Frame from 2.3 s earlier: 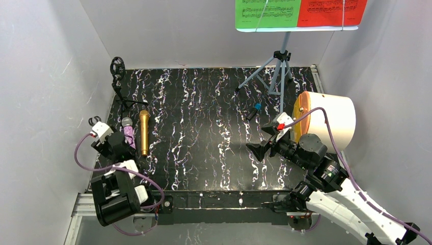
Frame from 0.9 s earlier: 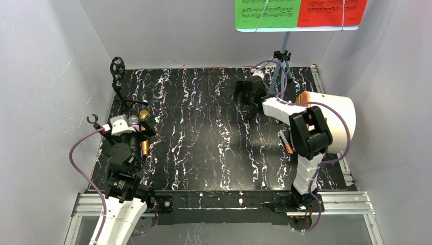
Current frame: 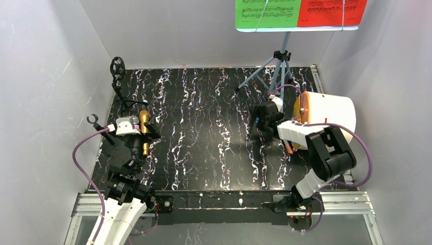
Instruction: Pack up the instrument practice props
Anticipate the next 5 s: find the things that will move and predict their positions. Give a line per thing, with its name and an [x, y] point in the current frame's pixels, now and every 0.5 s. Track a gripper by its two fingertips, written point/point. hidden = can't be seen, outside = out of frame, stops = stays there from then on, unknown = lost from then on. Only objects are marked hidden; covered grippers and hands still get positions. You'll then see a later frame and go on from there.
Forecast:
light blue tripod music stand: [292, 45] [292, 45] [292, 45] [292, 45] [292, 45] [292, 45] [292, 45] [291, 45] [272, 46] [242, 48] [218, 53]
green music sheet: [268, 10] [268, 10] [268, 10] [268, 10] [268, 10] [268, 10] [268, 10] [268, 10] [250, 13] [222, 19] [195, 27]
red music sheet: [331, 9] [331, 9] [331, 9] [331, 9] [331, 9] [331, 9] [331, 9] [331, 9] [311, 8] [277, 5] [248, 9]
black marker with blue cap: [255, 122] [257, 115] [261, 122] [265, 129] [267, 134] stops
robot's left gripper: [133, 120]/[154, 116] [134, 119]/[156, 116] [135, 119]/[156, 116] [135, 119]/[156, 116] [136, 119]/[157, 116] [135, 119]/[156, 116] [135, 119]/[157, 116] [136, 119]/[158, 116] [137, 119]/[159, 117] [139, 118]/[161, 118] [148, 117]/[168, 117]
robot's right gripper: [253, 121]/[269, 126] [239, 102]/[256, 103] [233, 103]/[249, 102] [238, 111]/[254, 110] [245, 114]/[262, 113] [265, 75]/[284, 76] [275, 51]/[294, 50] [276, 40]/[286, 39] [263, 38]/[268, 37] [233, 47]/[236, 44] [213, 57]/[216, 54]

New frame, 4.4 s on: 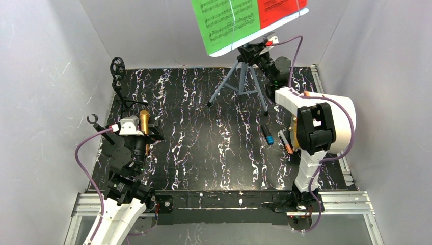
light blue tripod music stand: [246, 47] [220, 53] [210, 57] stops
green music sheet: [226, 18] [198, 26] [183, 33] [178, 37] [178, 37] [178, 37] [177, 36] [176, 36] [172, 37] [168, 38] [152, 40]
red music sheet: [281, 5] [250, 8] [242, 15] stops
robot's left gripper: [138, 119]/[160, 117] [147, 117]/[167, 118] [154, 112]/[173, 112] [152, 98]/[171, 100] [155, 87]/[171, 89] [164, 74]/[179, 75] [166, 67]/[180, 67] [163, 63]/[176, 62] [165, 62]/[171, 61] [161, 63]/[162, 63] [153, 66]/[153, 66]
robot's right gripper: [238, 45]/[241, 42] [215, 55]/[218, 52] [205, 68]/[209, 65] [209, 78]/[221, 72] [220, 99]/[235, 90] [220, 85]/[233, 71] [202, 71]/[211, 57] [196, 60]/[202, 46] [190, 52]/[193, 45] [194, 50]/[194, 50] [196, 47]/[196, 47]

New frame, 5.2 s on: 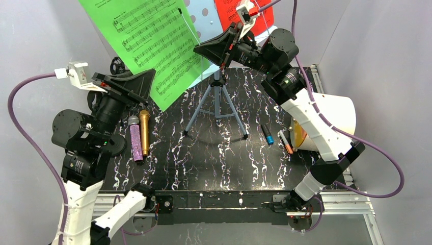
green music sheet: [148, 44] [149, 45] [122, 45] [135, 66] [149, 87] [164, 104] [173, 93] [168, 81] [164, 91] [164, 100] [164, 96]
robot's left gripper: [148, 68]/[153, 68] [161, 67]/[162, 67] [144, 73]/[144, 73] [118, 97]/[118, 97] [143, 101]/[143, 101] [160, 94]/[160, 94] [171, 84]/[171, 84] [165, 70]/[165, 70] [172, 96]/[172, 96] stops
robot's right gripper: [196, 47]/[196, 47] [196, 47]/[196, 47] [196, 47]/[196, 47] [196, 45]/[196, 45] [195, 47]/[199, 42] [202, 67]/[213, 53] [234, 96]/[249, 77] [254, 106]/[273, 89] [253, 111]/[272, 96] stops

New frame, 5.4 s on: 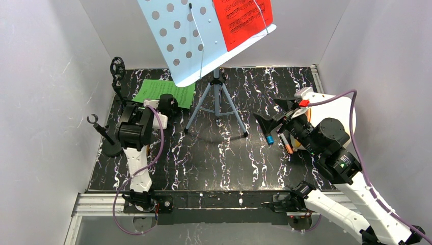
light blue tripod music stand: [210, 58] [210, 58] [210, 58] [210, 58] [210, 58] [210, 58] [210, 58] [210, 58] [211, 58] [215, 58] [232, 58]
red music sheet: [243, 18] [243, 18] [243, 18] [243, 18] [243, 18] [243, 18] [243, 18] [243, 18] [245, 18] [251, 20] [269, 24]
robot's left gripper: [174, 99]/[174, 99] [175, 93]/[175, 93] [175, 91]/[175, 87] [171, 97]/[172, 87] [168, 99]/[173, 88] [166, 100]/[175, 89] [157, 102]/[171, 94] [150, 110]/[167, 104] [150, 114]/[167, 109] stops
robot's right gripper: [254, 112]/[273, 99] [253, 113]/[272, 100] [253, 113]/[272, 100] [251, 114]/[270, 102] [238, 118]/[256, 107] [238, 102]/[253, 94] [228, 102]/[240, 94] [224, 104]/[233, 98] [224, 104]/[227, 102] [227, 106]/[231, 105] [233, 107]/[237, 107]

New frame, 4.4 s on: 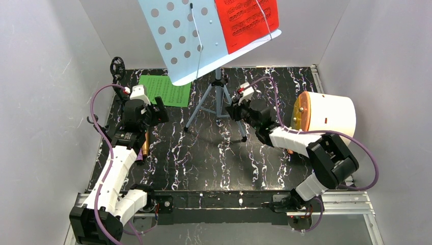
light blue tripod music stand: [212, 58] [229, 58] stops
red music sheet: [247, 19] [265, 23] [267, 26] [263, 28] [263, 28] [263, 28] [263, 28] [263, 28] [261, 29] stops
robot's left gripper: [149, 115]/[166, 110] [148, 115]/[166, 110] [149, 116]/[167, 111] [152, 115]/[170, 111] [167, 115]/[182, 112] [193, 114]/[209, 114] [213, 119]/[230, 121] [217, 110]/[230, 111] [225, 111]/[227, 111] [221, 113]/[226, 115] [220, 96]/[233, 101]
robot's right gripper: [226, 106]/[230, 104] [231, 107]/[236, 107] [228, 104]/[232, 105] [220, 103]/[231, 106] [219, 105]/[237, 104] [257, 95]/[275, 96] [264, 95]/[282, 97] [267, 98]/[285, 99] [271, 97]/[290, 97] [280, 94]/[301, 93] [277, 69]/[298, 66]

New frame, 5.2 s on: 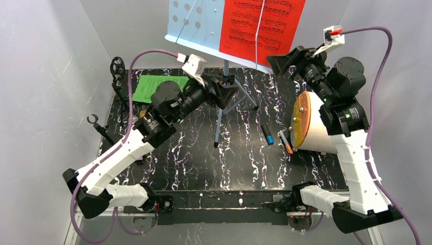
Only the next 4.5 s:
red music sheet: [260, 31] [260, 31] [260, 31] [261, 30] [268, 31] [274, 32] [277, 32] [283, 33] [309, 40] [334, 47]
robot's left gripper: [223, 79]/[237, 86] [232, 47]/[246, 52] [246, 31]/[258, 34] [257, 27]/[259, 27] [259, 28]/[259, 28] [258, 27]/[258, 27] [257, 27]/[257, 27] [256, 26]/[256, 26] [255, 27]/[257, 27] [244, 34]/[257, 39]
robot's right gripper: [269, 56]/[288, 54] [269, 35]/[289, 31] [266, 31]/[287, 27] [264, 26]/[284, 21] [276, 24]/[297, 20] [282, 31]/[300, 26] [292, 31]/[294, 30] [308, 33]/[308, 33] [332, 47]/[332, 47] [344, 70]/[344, 70]

